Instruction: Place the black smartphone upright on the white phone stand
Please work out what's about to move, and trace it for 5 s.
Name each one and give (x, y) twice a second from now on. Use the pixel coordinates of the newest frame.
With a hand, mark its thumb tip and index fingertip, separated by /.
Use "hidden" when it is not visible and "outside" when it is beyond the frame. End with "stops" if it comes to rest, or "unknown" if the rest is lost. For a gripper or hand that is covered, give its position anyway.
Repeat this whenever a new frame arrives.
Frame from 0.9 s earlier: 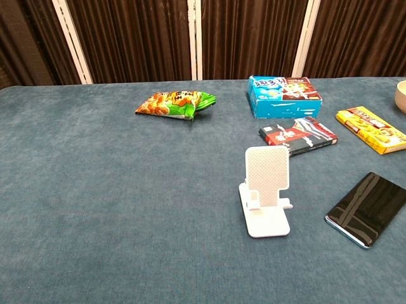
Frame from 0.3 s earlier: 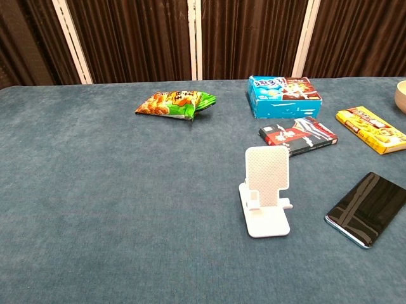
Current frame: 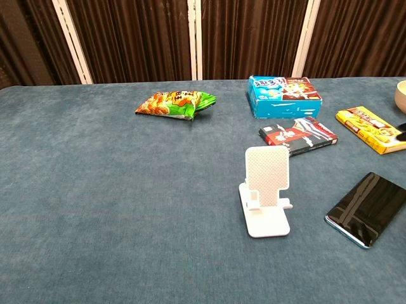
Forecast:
black smartphone: (369, 208) (369, 208) (369, 208) (372, 211) (376, 174) (357, 129) (312, 115) (291, 132) (293, 147) (288, 155) (280, 153)
five-fingered robot hand: (405, 155)/(396, 127) (405, 170)/(363, 139) (396, 184)/(343, 158) (401, 198)/(362, 163) (404, 158)/(370, 120) (387, 106)/(341, 67) (339, 87)/(269, 67) (317, 106)/(235, 100) (318, 121)/(232, 121) (312, 129)/(223, 134) (305, 127)/(213, 131)

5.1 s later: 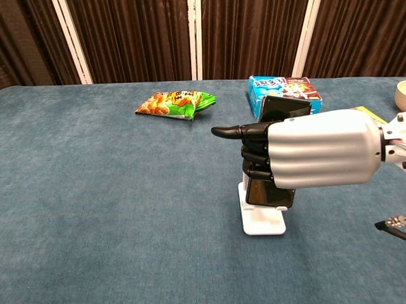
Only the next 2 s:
five-fingered robot hand: (303, 127)/(211, 130) (306, 129)/(212, 110) (308, 123)/(214, 99) (362, 78)/(289, 3) outside

